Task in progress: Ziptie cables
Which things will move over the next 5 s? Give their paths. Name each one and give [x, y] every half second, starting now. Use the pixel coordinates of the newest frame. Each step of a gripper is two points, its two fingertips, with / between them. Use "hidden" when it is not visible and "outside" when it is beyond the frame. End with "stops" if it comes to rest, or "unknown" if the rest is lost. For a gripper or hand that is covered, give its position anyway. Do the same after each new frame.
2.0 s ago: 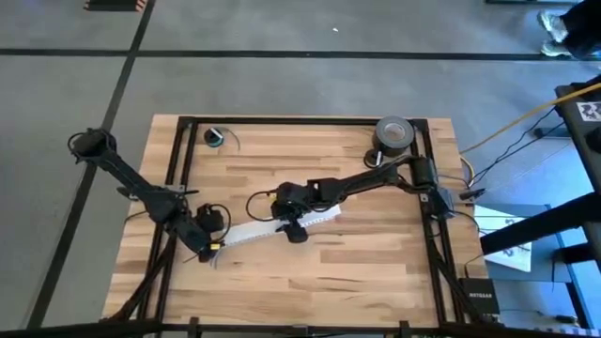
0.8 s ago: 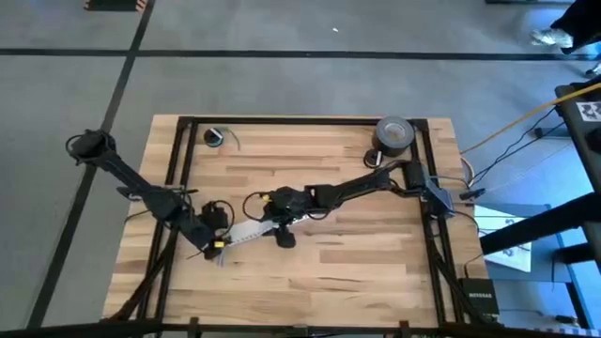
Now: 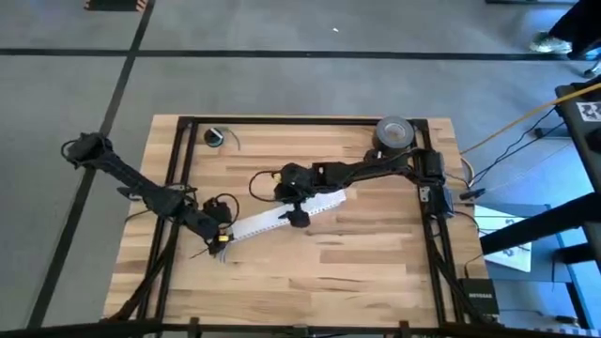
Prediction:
right gripper: [274, 200]/[278, 218] [272, 192]/[276, 210] [270, 190]/[273, 207] [272, 186]/[275, 204] [280, 183]/[283, 201] [276, 180]/[279, 199] [275, 185]/[278, 204] [275, 191]/[278, 211] [275, 198]/[279, 218] [275, 205]/[279, 224] [274, 204]/[278, 224]

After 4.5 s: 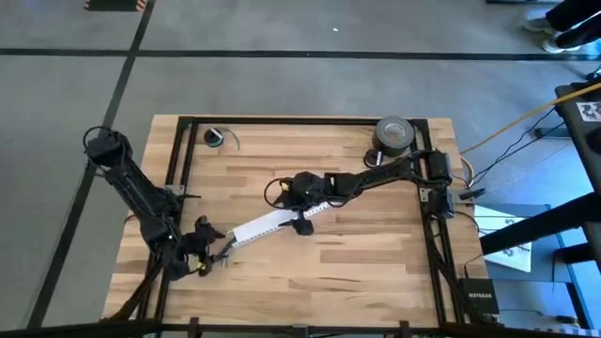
left gripper: [234, 238]/[236, 240] [232, 232]/[234, 235] [231, 227]/[233, 230] [230, 223]/[232, 227] [231, 225]/[233, 229] [231, 227]/[233, 232] [232, 229]/[234, 234] [232, 229]/[234, 234] [232, 229]/[234, 234] [231, 229]/[233, 234] [227, 231]/[230, 236]

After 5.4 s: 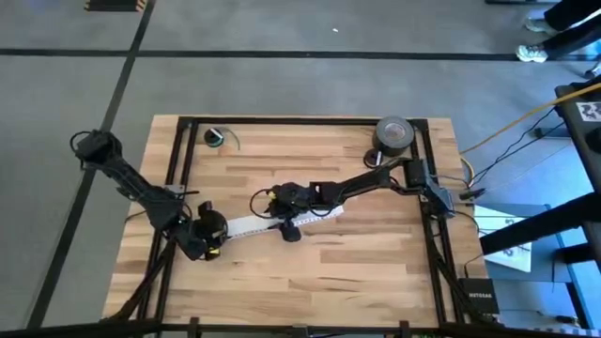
right gripper: [265, 212]/[268, 228] [265, 210]/[269, 228] [265, 208]/[270, 228] [266, 207]/[271, 228] [268, 207]/[272, 228] [272, 210]/[275, 230] [271, 211]/[274, 228] [268, 213]/[271, 228] [269, 214]/[272, 228] [275, 215]/[278, 229] [280, 207]/[285, 221]

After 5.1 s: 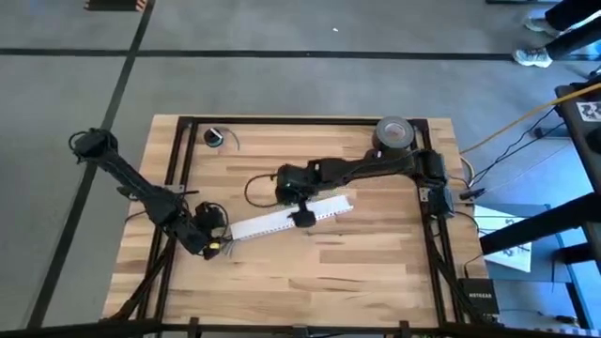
white slotted cable duct: [291, 217] [291, 217] [291, 217] [291, 217] [291, 217] [292, 218] [294, 217] [295, 218] [277, 228] [272, 230] [271, 230]
bundle of thin cables: [277, 223] [277, 223] [277, 223] [277, 223] [277, 223] [279, 223] [280, 223] [282, 224] [263, 233] [258, 235] [257, 235]
left gripper: [226, 223]/[234, 239] [225, 223]/[233, 237] [226, 227]/[231, 234] [226, 227]/[231, 234] [232, 232]/[235, 238] [235, 235]/[239, 242] [238, 235]/[241, 241] [236, 235]/[239, 242] [258, 221]/[261, 235] [285, 219]/[287, 236] [297, 219]/[299, 235]
right gripper: [283, 203]/[287, 217] [335, 183]/[339, 195] [349, 190]/[353, 201] [349, 192]/[352, 203] [347, 193]/[350, 205] [347, 193]/[349, 205] [345, 193]/[348, 204] [344, 195]/[347, 207] [334, 201]/[334, 217] [336, 196]/[336, 226] [338, 195]/[336, 231]

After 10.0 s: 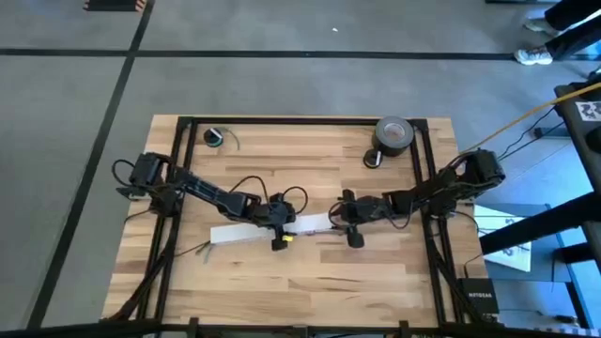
white slotted cable duct: [272, 228] [272, 229] [273, 229] [274, 228] [274, 228] [275, 228] [275, 228] [277, 233] [277, 233] [276, 222] [271, 194]
bundle of thin cables: [258, 233] [258, 233] [259, 233] [260, 232] [260, 232] [261, 232] [261, 232] [263, 238] [263, 238] [262, 226] [257, 199]
left gripper: [295, 223]/[297, 234] [296, 223]/[298, 234] [298, 221]/[300, 233] [300, 220]/[302, 233] [301, 219]/[303, 232] [301, 218]/[304, 232] [301, 217]/[304, 232] [301, 214]/[302, 233] [276, 229]/[277, 243] [261, 228]/[263, 243] [269, 198]/[270, 212]
right gripper: [334, 208]/[332, 229] [334, 208]/[332, 229] [335, 208]/[332, 229] [335, 208]/[332, 229] [335, 208]/[332, 229] [335, 208]/[332, 229] [335, 208]/[332, 229] [336, 209]/[336, 230] [327, 205]/[329, 226] [306, 211]/[308, 234] [308, 181]/[308, 201]

